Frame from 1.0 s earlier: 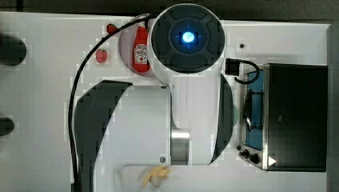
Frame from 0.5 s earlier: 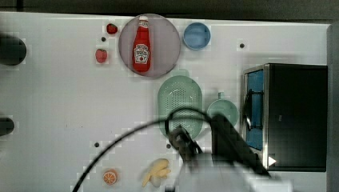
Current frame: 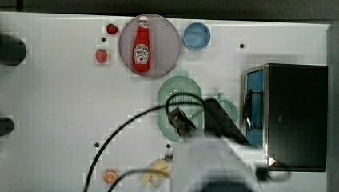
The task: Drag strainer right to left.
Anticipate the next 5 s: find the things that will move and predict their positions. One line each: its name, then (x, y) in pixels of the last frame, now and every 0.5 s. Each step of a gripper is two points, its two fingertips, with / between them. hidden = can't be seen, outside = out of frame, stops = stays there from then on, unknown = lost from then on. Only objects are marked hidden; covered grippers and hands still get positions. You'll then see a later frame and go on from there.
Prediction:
green oval strainer: (180, 107) (180, 107) (180, 107) (180, 108) (176, 111) (163, 111) (144, 113) (128, 110) (113, 107) (98, 107) (86, 107)
gripper: (204, 151)/(181, 120) (188, 144)/(175, 120) (180, 127)/(173, 103) (173, 133)/(170, 112) (167, 131)/(164, 110) (150, 130)/(149, 109) (130, 134)/(129, 113) (113, 131)/(112, 110) (97, 125)/(97, 104) (83, 127)/(83, 106) (69, 126)/(69, 104)

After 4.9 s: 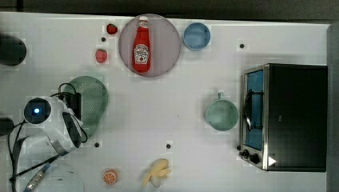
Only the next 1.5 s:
gripper: (71, 125)/(71, 104) (68, 125)/(68, 104) (66, 122)/(62, 100) (90, 110)/(77, 84)

